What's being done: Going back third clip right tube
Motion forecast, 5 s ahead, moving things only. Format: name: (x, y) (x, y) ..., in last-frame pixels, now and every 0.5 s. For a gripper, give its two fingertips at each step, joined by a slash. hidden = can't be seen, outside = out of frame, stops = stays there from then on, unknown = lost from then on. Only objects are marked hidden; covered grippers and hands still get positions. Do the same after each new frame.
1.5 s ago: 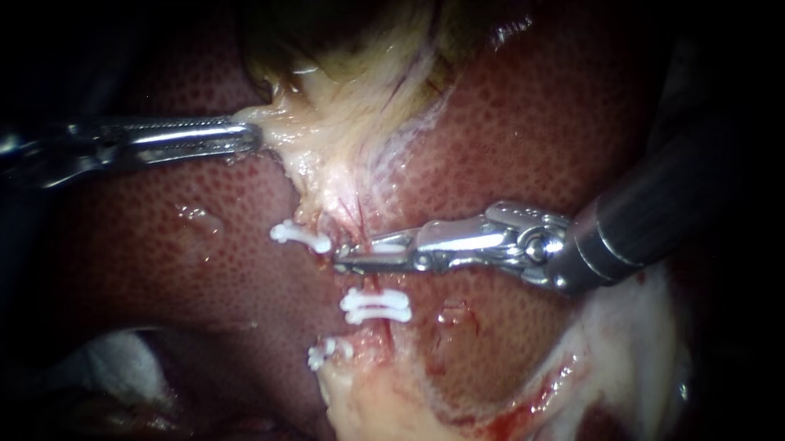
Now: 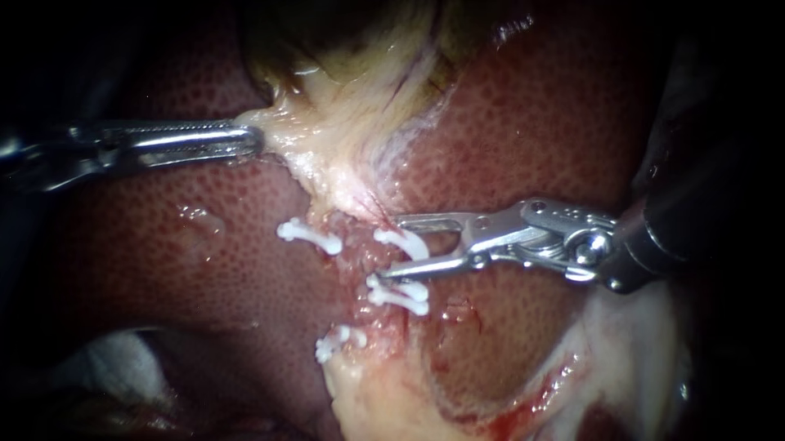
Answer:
white surgical clip: (402, 243) (369, 249) (362, 246) (365, 250) (363, 261) (364, 266) (371, 251) (369, 249) (373, 249) (387, 251) (401, 253)
white surgical clip: (309, 235) (301, 234) (303, 233) (305, 233) (303, 236) (302, 237) (303, 235) (303, 235) (308, 236) (324, 239) (341, 243)
white surgical clip: (399, 288) (370, 295) (366, 293) (371, 295) (369, 303) (370, 307) (373, 296) (371, 293) (374, 293) (383, 295) (393, 296)
white surgical clip: (399, 301) (372, 309) (368, 307) (372, 309) (370, 317) (371, 320) (375, 309) (374, 309) (376, 309) (385, 311) (394, 312)
gallbladder with duct and artery: (356, 92) (354, 92) (353, 92) (353, 92) (353, 94) (353, 94) (353, 93) (353, 93) (356, 94) (362, 97) (369, 100)
left gripper: (259, 131)/(261, 148) (259, 131)/(261, 148) (259, 131)/(261, 148) (259, 131)/(261, 148) (259, 131)/(261, 148) (259, 131)/(261, 148) (259, 131)/(261, 148) (258, 131)/(261, 148) (271, 136)/(274, 153) (306, 148)/(308, 165) (341, 160)/(343, 178)
right gripper: (388, 222)/(372, 281) (352, 238)/(332, 294) (352, 233)/(328, 286) (358, 233)/(335, 287) (352, 247)/(334, 301) (348, 252)/(335, 307) (361, 233)/(352, 283) (402, 220)/(396, 270) (449, 210)/(445, 266) (461, 210)/(458, 270) (472, 211)/(472, 274)

